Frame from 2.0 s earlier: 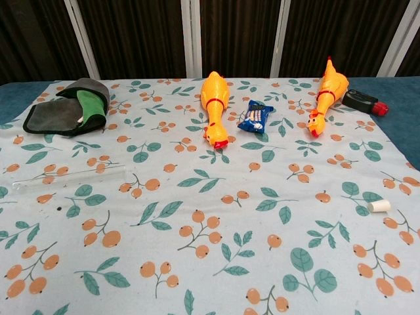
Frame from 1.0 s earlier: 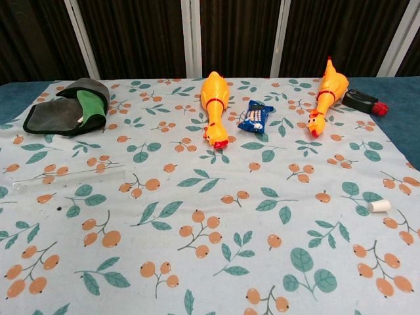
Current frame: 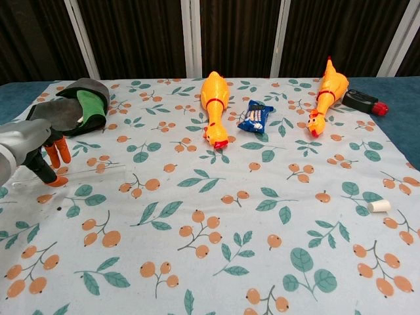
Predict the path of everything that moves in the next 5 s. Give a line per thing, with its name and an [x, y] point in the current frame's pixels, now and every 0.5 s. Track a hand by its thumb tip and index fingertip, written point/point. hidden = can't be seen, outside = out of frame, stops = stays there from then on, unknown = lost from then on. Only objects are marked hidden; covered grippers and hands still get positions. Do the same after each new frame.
clear glass test tube: [70, 180] [70, 180] [70, 180] [73, 179] [78, 167] [84, 145] [91, 133] [93, 120] [104, 102] [103, 91] [110, 93]
left robot hand: [67, 180]/[68, 161] [68, 188]/[67, 173] [75, 188]/[74, 173] [77, 185]/[76, 174] [82, 172]/[81, 161] [89, 152]/[88, 140] [94, 140]/[95, 129] [95, 128]/[96, 117] [104, 111]/[105, 100] [103, 100]/[105, 88] [108, 102]/[110, 90]
right robot hand: outside outside outside outside outside outside outside outside [381, 203]/[358, 167] [380, 209]/[362, 180] [384, 217]/[368, 190]

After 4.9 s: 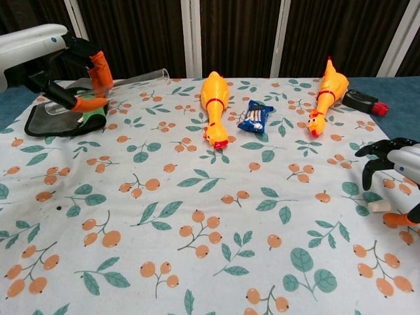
clear glass test tube: [108, 92] [117, 98] [123, 102] [123, 101] [123, 99] [140, 100] [181, 94] [209, 89] [211, 89] [211, 91] [211, 95]
white rubber stopper: [379, 206] [379, 206] [379, 206] [379, 205] [378, 203] [376, 159] [364, 70] [345, 40] [318, 42] [297, 47] [288, 52]
left robot hand: [106, 101]/[108, 89] [117, 107]/[119, 95] [122, 111]/[124, 99] [122, 110]/[124, 98] [122, 107]/[124, 96] [140, 108]/[142, 96] [181, 104]/[179, 93] [209, 99]/[205, 89] [212, 98]/[208, 89] [212, 99]/[208, 90] [213, 102]/[209, 93]
right robot hand: [384, 217]/[366, 190] [387, 214]/[374, 193] [387, 211]/[380, 195] [385, 212]/[378, 197] [382, 211]/[378, 196] [379, 168]/[377, 153] [366, 80]/[366, 62] [347, 50]/[348, 30] [321, 51]/[320, 33] [301, 55]/[297, 38] [293, 60]/[288, 44]

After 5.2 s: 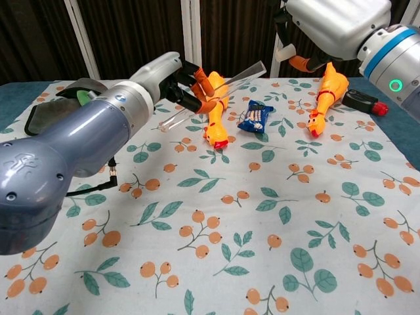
clear glass test tube: [213, 96] [219, 96] [214, 94] [220, 98] [222, 100] [224, 100] [226, 102] [228, 103] [231, 101] stops
white rubber stopper: [285, 53] [288, 50] [291, 49] [287, 54] [287, 58] [285, 62] [285, 65] [284, 66] [282, 67] [285, 67] [287, 72]
left robot hand: [215, 104]/[211, 95] [220, 102]/[216, 94] [217, 100]/[211, 94] [224, 105]/[217, 98] [225, 106]/[219, 100] [227, 106]/[221, 99] [229, 108]/[224, 101] [231, 110]/[226, 102] [235, 107]/[230, 99] stops
right robot hand: [290, 60]/[285, 45] [293, 58]/[288, 42] [295, 56]/[291, 41] [291, 62]/[287, 47] [292, 66]/[287, 51] [289, 69]/[285, 54] [289, 71]/[284, 57] [288, 72]/[282, 59] [285, 73]/[280, 59] [289, 74]/[277, 54] [298, 79]/[259, 25]

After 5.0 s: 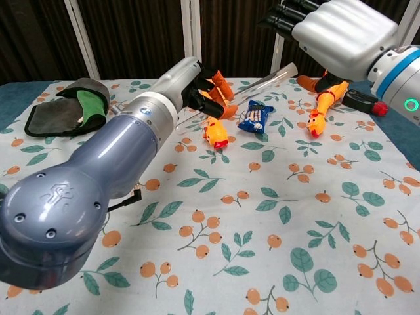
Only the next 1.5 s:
clear glass test tube: [233, 99] [213, 120] [194, 165] [176, 175]
white rubber stopper: [287, 72] [270, 102] [251, 165] [234, 179]
left robot hand: [236, 108]/[231, 99] [217, 129]/[214, 118] [198, 171]/[196, 160] [182, 180]/[182, 169]
right robot hand: [298, 79]/[259, 25] [323, 81]/[287, 26] [331, 72]/[297, 16] [333, 68]/[301, 7]

